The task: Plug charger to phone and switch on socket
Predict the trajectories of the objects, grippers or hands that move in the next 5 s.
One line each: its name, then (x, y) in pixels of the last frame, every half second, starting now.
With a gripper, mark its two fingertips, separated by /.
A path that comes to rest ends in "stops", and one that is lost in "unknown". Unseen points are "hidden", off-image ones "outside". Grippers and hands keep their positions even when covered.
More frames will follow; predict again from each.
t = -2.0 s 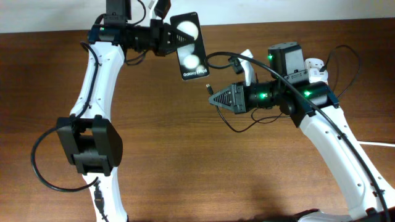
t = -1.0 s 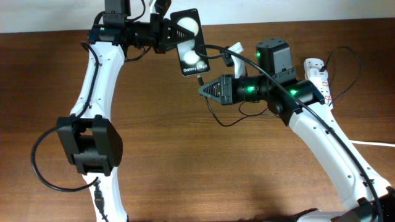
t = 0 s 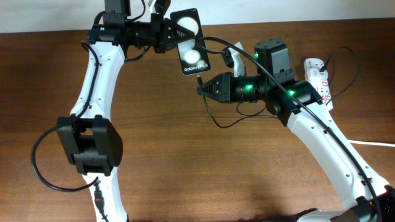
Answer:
black Galaxy phone: (190, 42) (191, 42) (191, 42) (191, 42) (192, 42) (193, 42) (194, 43) (197, 44) (200, 46) (202, 50) (197, 76)
black charger cable: (278, 117) (278, 117) (278, 117) (278, 117) (278, 117) (278, 117) (278, 117) (280, 120) (282, 123) (283, 126) (282, 133)
robot's left gripper: (193, 35)/(193, 35) (194, 36)/(194, 35) (194, 36)/(194, 35) (194, 36)/(194, 35) (195, 36)/(195, 35) (198, 37)/(198, 36) (198, 37)/(198, 36) (199, 37)/(199, 36) (203, 39)/(203, 38) (206, 42)/(206, 42) (196, 69)/(197, 68)
robot's right gripper: (199, 90)/(199, 90) (199, 91)/(199, 91) (199, 90)/(199, 90) (200, 90)/(200, 90) (200, 89)/(200, 89) (200, 89)/(200, 89) (202, 87)/(202, 87) (203, 87)/(203, 87) (204, 87)/(208, 88) (202, 91)/(214, 91) (204, 94)/(217, 95)

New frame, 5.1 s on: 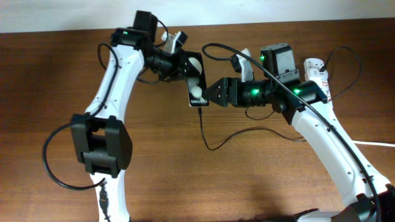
black Galaxy phone: (196, 80) (197, 95) (195, 109) (194, 111) stops
robot's left gripper: (198, 74)/(198, 73) (200, 91)/(200, 91) (198, 104)/(198, 104) (192, 109)/(198, 106) (186, 111)/(200, 105) (164, 111)/(181, 107) (140, 65)/(165, 61) (124, 60)/(161, 54) stops
robot's right gripper: (204, 94)/(218, 96) (211, 101)/(228, 104) (211, 101)/(229, 104) (212, 101)/(229, 104) (212, 102)/(229, 105) (213, 104)/(230, 106) (219, 109)/(238, 109) (283, 90)/(288, 92) (351, 78)/(351, 78) (342, 80)/(342, 80) (332, 79)/(332, 79)

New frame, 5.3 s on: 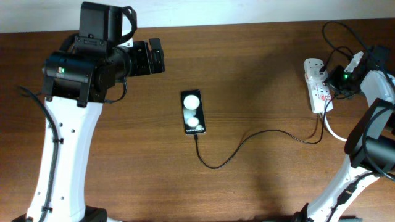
robot's right gripper: (326, 83)/(326, 83) (326, 82)/(327, 82) (324, 82)/(324, 82) (324, 82)/(324, 82) (324, 83)/(324, 83) (323, 83)/(323, 83) (328, 76)/(328, 76) (315, 73)/(315, 73) (292, 131)/(329, 125) (295, 122)/(335, 114) (290, 121)/(329, 113)

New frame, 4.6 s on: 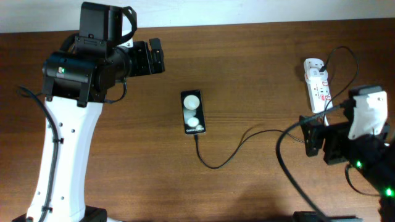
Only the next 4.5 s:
robot's left gripper: (124, 60)/(161, 55) (124, 60)/(161, 55) (124, 60)/(161, 55) (124, 60)/(161, 55) (124, 60)/(161, 55) (111, 67)/(149, 61) (109, 117)/(142, 115) (104, 146)/(136, 141) (98, 144)/(130, 139) (98, 144)/(130, 139)
robot's right gripper: (301, 118)/(343, 109) (285, 125)/(322, 117) (275, 134)/(309, 126) (270, 137)/(302, 129) stops

